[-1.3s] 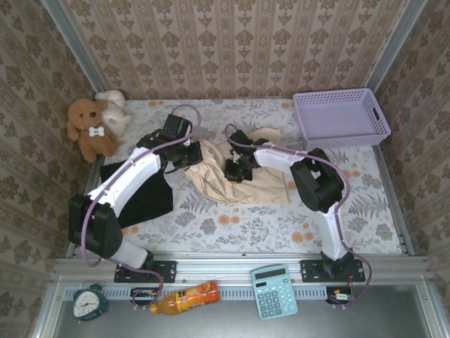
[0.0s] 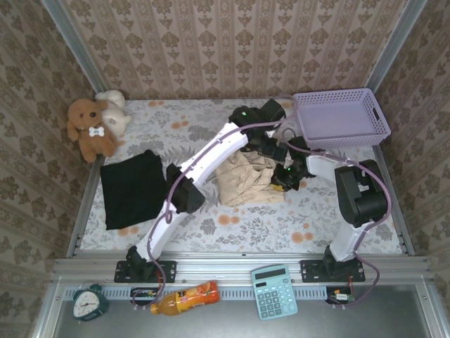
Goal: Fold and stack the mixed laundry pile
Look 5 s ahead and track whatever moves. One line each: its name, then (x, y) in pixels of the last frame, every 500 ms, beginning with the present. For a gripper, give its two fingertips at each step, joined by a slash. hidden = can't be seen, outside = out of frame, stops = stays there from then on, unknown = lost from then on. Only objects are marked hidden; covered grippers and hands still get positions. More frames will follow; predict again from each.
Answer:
beige shorts: (249, 175) (249, 174) (249, 173) (249, 173) (255, 169) (259, 166) (261, 166) (254, 175) (252, 180) stops
robot's left gripper: (254, 149)/(278, 157) (198, 156)/(221, 152) (196, 169)/(215, 163) (192, 176)/(211, 169) (191, 175)/(210, 167) (211, 161)/(227, 156) (260, 161)/(260, 161) (251, 182)/(254, 181) (207, 147)/(227, 138) (209, 164)/(230, 161) (226, 166)/(242, 167)
robot's right gripper: (270, 185)/(274, 187) (273, 165)/(283, 168) (244, 162)/(258, 163) (245, 162)/(246, 162) (272, 148)/(273, 148) (273, 155)/(284, 161) (275, 177)/(277, 178) (266, 150)/(271, 153) (269, 154)/(285, 162) (271, 178)/(289, 187) (267, 177)/(282, 185)

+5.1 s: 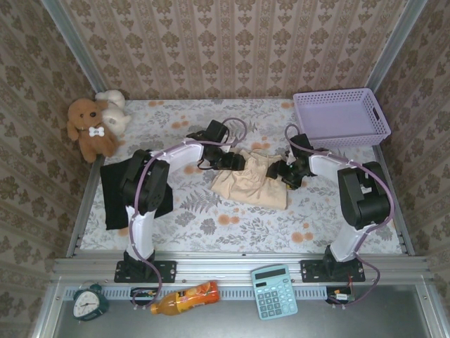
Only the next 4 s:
beige shorts: (252, 180) (246, 174) (209, 169) (154, 176) (134, 188) (132, 192) stops
robot's left gripper: (229, 168)/(242, 168) (235, 168)/(235, 168) (189, 151)/(190, 150) (124, 178)/(124, 178) (104, 188)/(105, 188) (82, 191)/(105, 175) (127, 172)/(152, 167) (135, 170)/(159, 169) (133, 164)/(157, 161)
robot's right gripper: (268, 178)/(281, 184) (271, 176)/(272, 176) (231, 159)/(232, 159) (170, 166)/(171, 166) (153, 177)/(154, 177) (172, 159)/(193, 165) (274, 142)/(297, 149) (301, 162)/(324, 163) (301, 159)/(324, 160)

